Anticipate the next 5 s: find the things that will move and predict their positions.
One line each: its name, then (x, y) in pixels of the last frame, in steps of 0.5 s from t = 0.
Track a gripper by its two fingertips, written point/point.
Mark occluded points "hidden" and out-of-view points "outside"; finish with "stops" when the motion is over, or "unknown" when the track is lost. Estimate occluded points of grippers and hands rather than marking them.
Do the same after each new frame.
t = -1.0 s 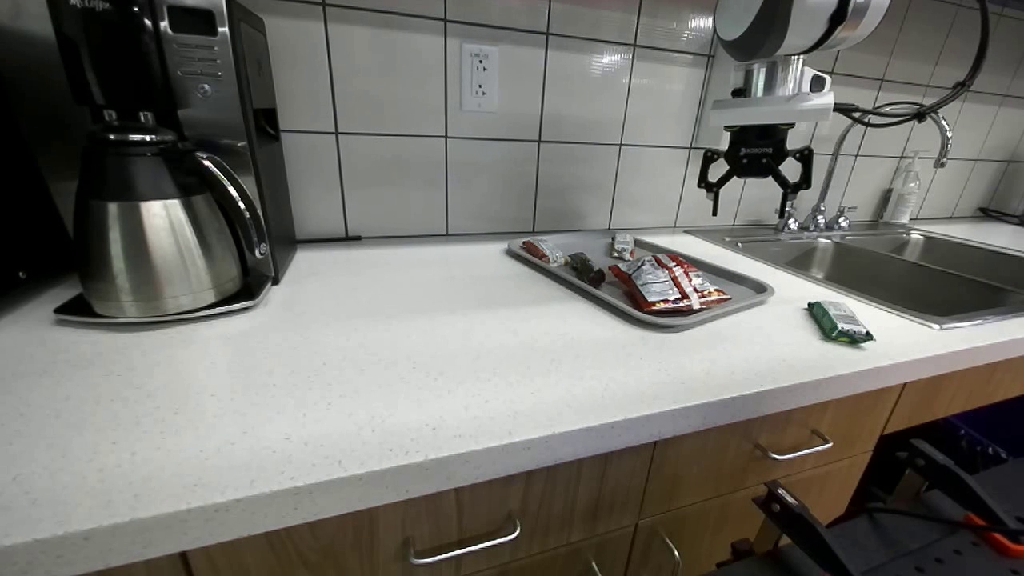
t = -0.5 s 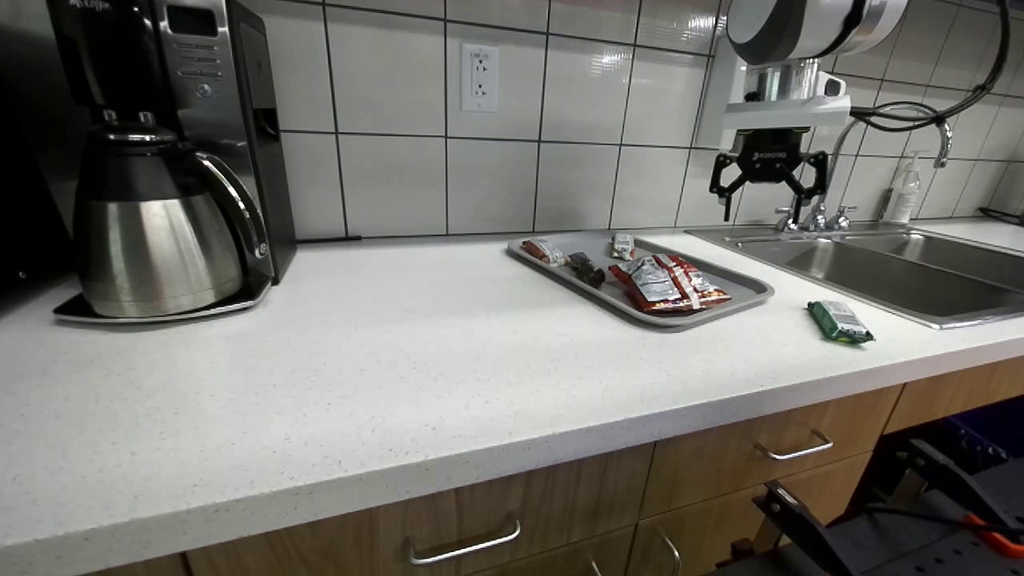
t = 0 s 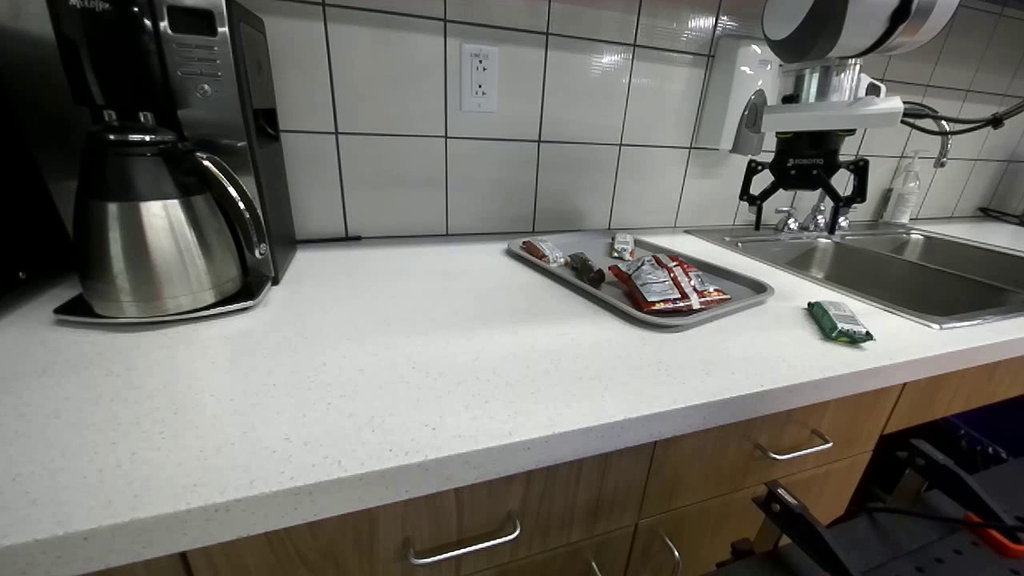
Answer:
green snack packet: (838, 322) (838, 322) (838, 322) (838, 322) (838, 322) (838, 322) (836, 321) (834, 320) (830, 305) (824, 284) (799, 271)
gripper: (828, 233)/(760, 231) (857, 251)/(785, 249) (885, 267)/(810, 266) (891, 280)/(817, 279) (886, 293)/(813, 291) (876, 304)/(804, 303) (864, 316)/(794, 314) (848, 323)/(804, 322) (839, 321)/(809, 320) (830, 287)/(800, 284) (810, 265)/(781, 262)

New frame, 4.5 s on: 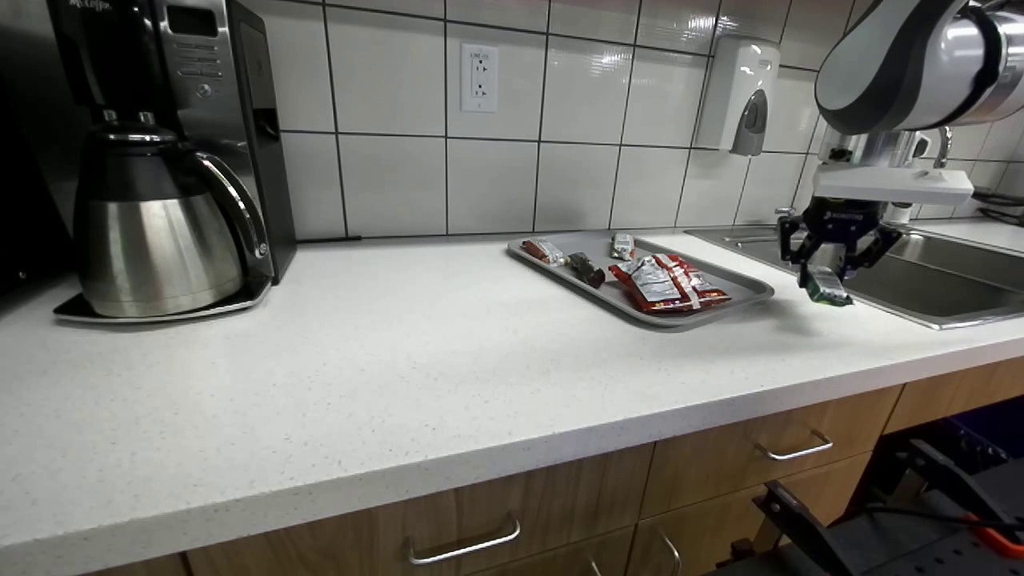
green snack packet: (826, 285) (801, 271) (776, 258) (752, 262) (736, 275) (731, 278) stops
gripper: (831, 290)/(801, 287) (812, 266)/(783, 263) (782, 254)/(756, 253) (757, 266)/(733, 266) (741, 278)/(717, 279) (738, 276)/(713, 277) (751, 265)/(700, 267) (756, 248)/(704, 248) (787, 224)/(731, 220) (814, 219)/(755, 213) (828, 220)/(767, 214)

